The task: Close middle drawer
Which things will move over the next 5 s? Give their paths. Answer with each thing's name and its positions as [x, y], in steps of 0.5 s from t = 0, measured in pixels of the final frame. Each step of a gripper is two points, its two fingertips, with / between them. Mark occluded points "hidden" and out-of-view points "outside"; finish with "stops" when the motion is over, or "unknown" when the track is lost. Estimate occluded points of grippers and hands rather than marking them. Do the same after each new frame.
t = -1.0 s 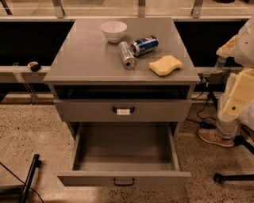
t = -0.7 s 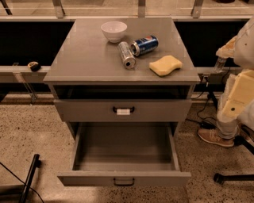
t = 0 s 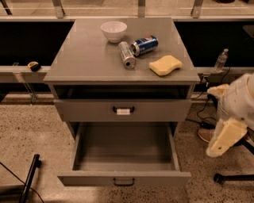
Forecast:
grey drawer with black handle: [124, 154] [124, 154] [124, 154] [124, 154] [124, 154] [124, 154] [124, 154] [124, 151] [124, 146] [124, 141] [124, 134]
robot gripper: [208, 91]/[210, 154] [191, 111]/[194, 170] [175, 131]/[179, 186] [166, 150]/[170, 198] [161, 163]/[163, 197] [156, 181]/[156, 194] [154, 187]/[153, 190] [150, 183]/[149, 185] [148, 176]/[147, 178] [148, 167]/[147, 169] [147, 156]/[147, 158]

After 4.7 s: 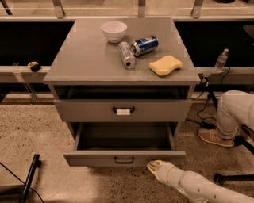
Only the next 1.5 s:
grey drawer with black handle: [124, 139] [124, 132] [124, 128] [124, 125]
robot gripper: [148, 164]/[147, 166] [147, 152]/[146, 155] [146, 146]/[146, 148] [145, 142]/[145, 144]

